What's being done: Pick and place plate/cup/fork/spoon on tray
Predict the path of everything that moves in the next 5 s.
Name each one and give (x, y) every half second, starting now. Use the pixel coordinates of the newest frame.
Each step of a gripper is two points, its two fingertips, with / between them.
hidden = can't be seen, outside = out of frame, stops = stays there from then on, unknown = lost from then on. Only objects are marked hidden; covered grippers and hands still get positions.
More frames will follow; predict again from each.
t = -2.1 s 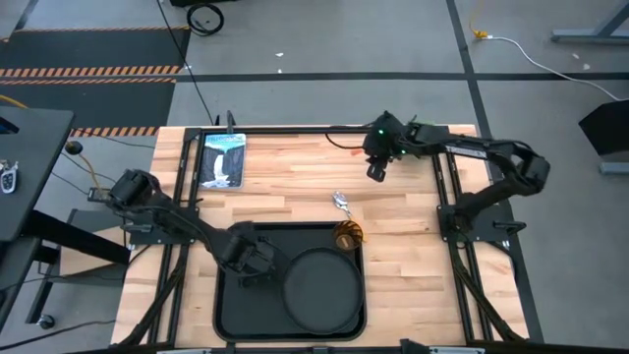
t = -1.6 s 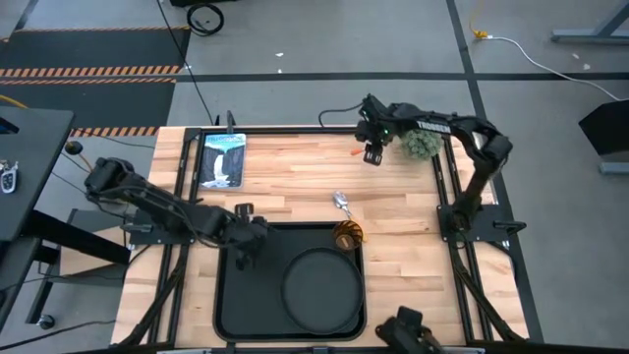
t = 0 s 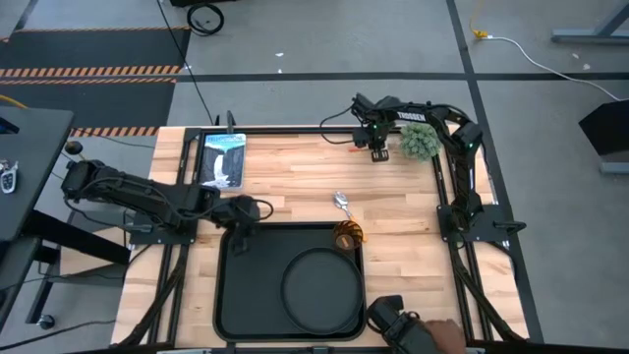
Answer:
fork with orange handle: (371, 148) hidden hidden (328, 184) (323, 187) (323, 186) (323, 185) (325, 185) (318, 199) (299, 226) (285, 248)
left gripper: (247, 225)/(241, 246) (241, 225)/(235, 246) (240, 223)/(235, 244) (258, 215)/(253, 235) (288, 202)/(290, 214) (302, 196)/(304, 206) (304, 197)/(306, 203) (305, 195)/(307, 200) (301, 209)/(302, 213) (286, 238)/(288, 242) (270, 264)/(272, 268)
right gripper: (370, 146)/(371, 150) (356, 153)/(358, 157) (342, 165)/(345, 169) (328, 183)/(331, 187) (324, 185)/(327, 189) (323, 185)/(326, 189) (323, 184)/(326, 188) (321, 183)/(329, 194) (328, 175)/(333, 195) (345, 164)/(342, 186) (356, 161)/(352, 178)

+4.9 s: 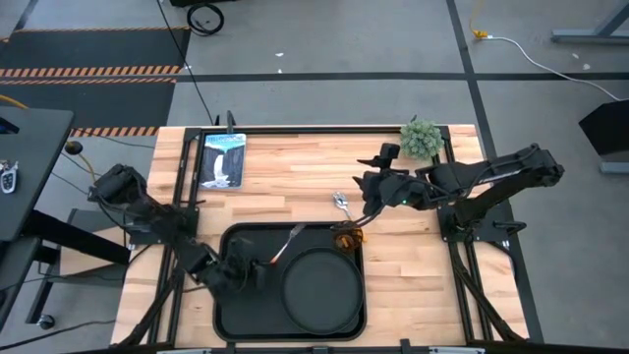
fork with orange handle: (285, 246) (282, 262) (261, 274) stops
left gripper: (270, 262)/(272, 265) (266, 277)/(269, 281) (247, 290)/(251, 294) (252, 294)/(257, 298) (254, 290)/(268, 295) (256, 276)/(276, 288) (257, 270)/(276, 283) (255, 270)/(273, 282) (256, 263)/(259, 278) (264, 258)/(256, 277) (269, 266)/(259, 283)
right gripper: (357, 160)/(353, 177) (353, 163)/(349, 181) (351, 165)/(347, 183) (350, 167)/(347, 184) (349, 169)/(346, 185) (349, 169)/(345, 186) stops

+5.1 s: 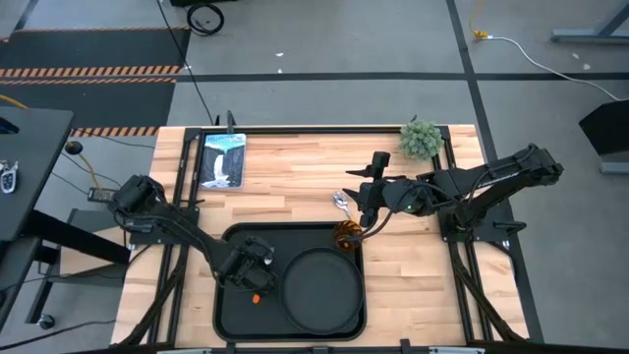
fork with orange handle: (263, 275) (263, 275) (258, 274) (255, 276) (257, 282) (259, 289) stops
left gripper: (269, 267)/(259, 284) (265, 274)/(260, 279) (261, 273)/(257, 277) (258, 273)/(256, 277) (258, 278)/(259, 281) (258, 282)/(262, 284) (259, 282)/(265, 284) (265, 270)/(280, 278) (281, 238)/(301, 261) (289, 212)/(304, 242) (283, 209)/(301, 236)
right gripper: (346, 171)/(342, 189) (345, 173)/(342, 191) (344, 174)/(341, 191) (344, 175)/(341, 193) (345, 177)/(343, 194) (346, 179)/(344, 196) (349, 176)/(348, 193) (356, 166)/(356, 183) (370, 166)/(369, 183) (377, 197)/(375, 213) (371, 219)/(369, 234)

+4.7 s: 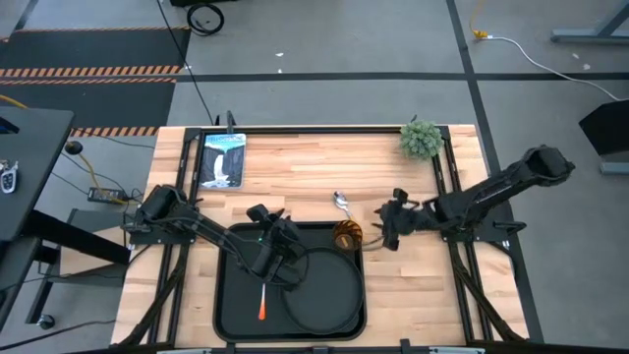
right gripper: (374, 211)/(372, 225) (370, 225)/(367, 239) (368, 227)/(364, 242) (368, 227)/(365, 238) (372, 228)/(370, 233) (375, 226)/(373, 231) (377, 223)/(376, 227) (376, 216)/(375, 220) (372, 212)/(371, 218) (368, 212)/(366, 222) (362, 213)/(362, 228)

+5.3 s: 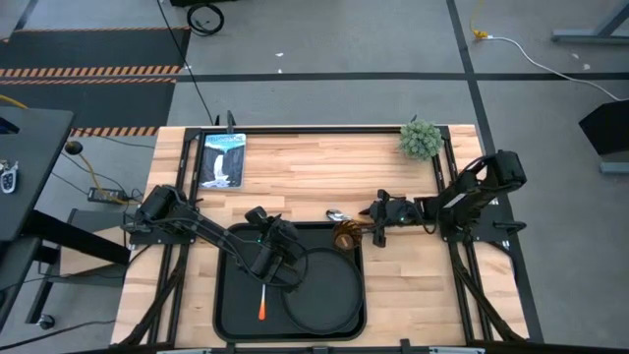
spoon with yellow-orange handle: (353, 219) (354, 209) (354, 200) (355, 198) (356, 203) (357, 207) (362, 205) (366, 203) stops
right gripper: (359, 212)/(360, 228) (359, 205)/(359, 216) (360, 198)/(359, 204) (359, 197)/(358, 201) (358, 201)/(357, 206) (357, 205)/(356, 210) (362, 202)/(361, 208) (366, 200)/(365, 205) (365, 198)/(364, 206) (360, 195)/(359, 207) (358, 196)/(358, 203)

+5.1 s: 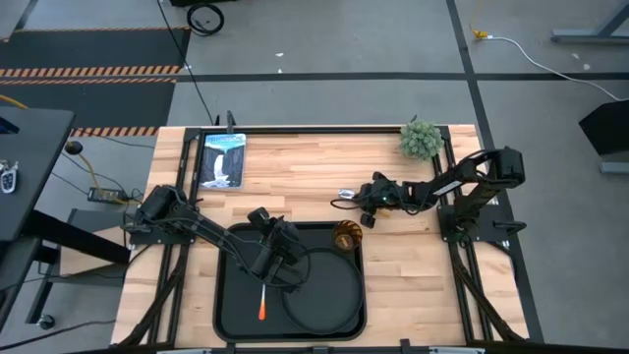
spoon with yellow-orange handle: (365, 201) (368, 193) (368, 186) (382, 195) (409, 196) (412, 193) (406, 189) (404, 190) (401, 189) (397, 188) (391, 198)
left gripper: (283, 215)/(302, 241) (283, 215)/(302, 241) (288, 211)/(307, 237) (314, 209)/(328, 236) (369, 209)/(367, 229) (388, 196)/(387, 207) (392, 193)/(392, 206) (392, 196)/(393, 206) (389, 195)/(390, 205) (385, 195)/(388, 203) (378, 202)/(380, 209)
right gripper: (358, 197)/(358, 202) (358, 189)/(358, 194) (356, 183)/(357, 187) (373, 193)/(375, 197) (409, 192)/(411, 196) (413, 189)/(415, 194) (407, 185)/(410, 189) (405, 185)/(409, 190) (403, 181)/(409, 192) (401, 177)/(410, 194) (399, 178)/(409, 196)

